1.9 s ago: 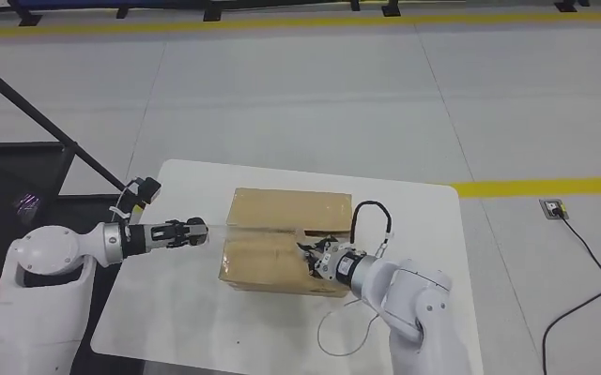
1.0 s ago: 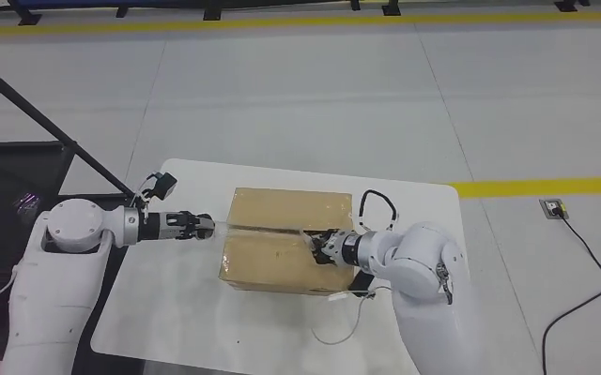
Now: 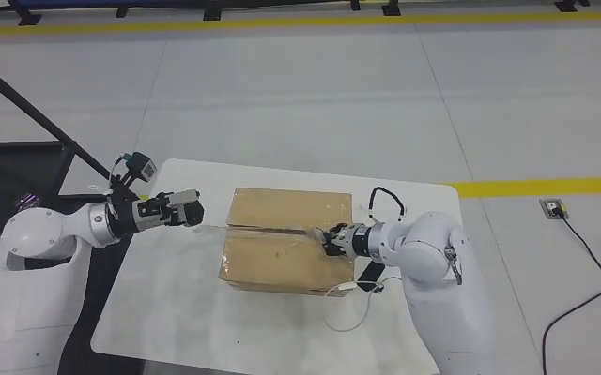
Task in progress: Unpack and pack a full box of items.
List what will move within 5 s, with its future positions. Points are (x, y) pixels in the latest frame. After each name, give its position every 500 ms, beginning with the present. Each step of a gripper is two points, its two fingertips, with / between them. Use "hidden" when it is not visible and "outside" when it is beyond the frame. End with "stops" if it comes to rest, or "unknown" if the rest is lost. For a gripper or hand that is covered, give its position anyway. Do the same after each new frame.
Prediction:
robot's left gripper: (202, 208)/(196, 191) (231, 231)/(231, 212) (237, 221)/(236, 203) (241, 223)/(242, 205) (243, 222)/(244, 204) (245, 220)/(245, 202) (224, 203)/(212, 186) (211, 203)/(196, 188) (216, 210)/(201, 195) stops
robot's right gripper: (314, 236)/(314, 237) (314, 239)/(314, 239) (310, 238)/(309, 238) (308, 235)/(308, 235) (327, 221)/(305, 244) (347, 208)/(311, 241) (334, 194)/(303, 240) (328, 188)/(291, 237) (314, 183)/(278, 246) (288, 181)/(272, 257) (274, 184)/(281, 244)

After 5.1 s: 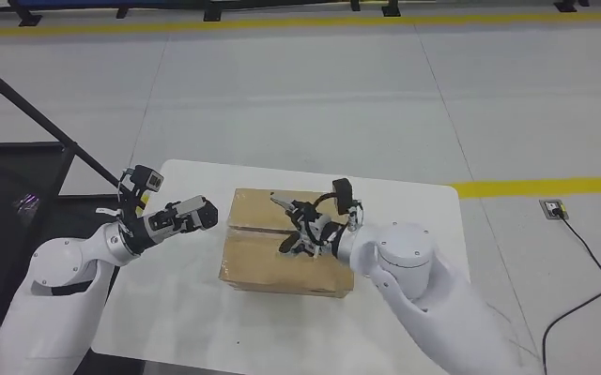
clear tape strip: (266, 233) (266, 233) (266, 233) (267, 234) (268, 235) (269, 236) (269, 236) (269, 236) (273, 236) (276, 237) (279, 239)
robot's left gripper: (216, 209)/(201, 197) (216, 211)/(205, 199) (220, 220)/(216, 199) (225, 222)/(217, 198) (226, 221)/(217, 197) (227, 223)/(219, 199) (225, 223)/(215, 198) (226, 228)/(217, 200) (231, 229)/(223, 201) (234, 231)/(226, 203) (236, 233)/(228, 205)
robot's right gripper: (273, 187)/(285, 242) (265, 202)/(287, 245) (261, 197)/(288, 224) (250, 205)/(283, 228) (272, 208)/(305, 233) (295, 211)/(328, 237) (300, 215)/(333, 241) (299, 215)/(332, 241) (294, 213)/(325, 237) (278, 215)/(311, 239) (247, 213)/(281, 235)

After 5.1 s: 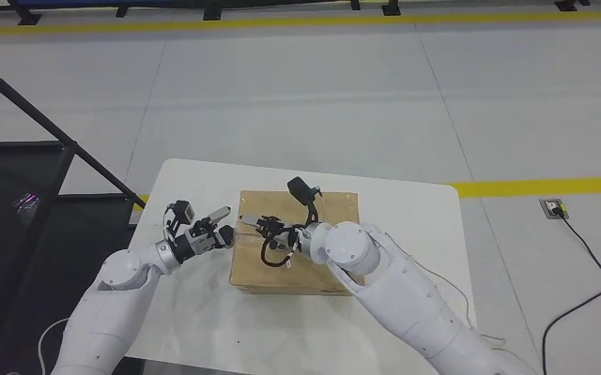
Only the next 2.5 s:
robot's left gripper: (237, 233)/(228, 206) (238, 234)/(229, 206) (236, 235)/(227, 208) (236, 238)/(227, 210) (230, 231)/(217, 205) (204, 210)/(177, 189)
robot's right gripper: (240, 214)/(274, 236) (205, 220)/(245, 238) (206, 211)/(242, 232) (220, 213)/(255, 236) (261, 214)/(290, 239) (323, 211)/(343, 241)

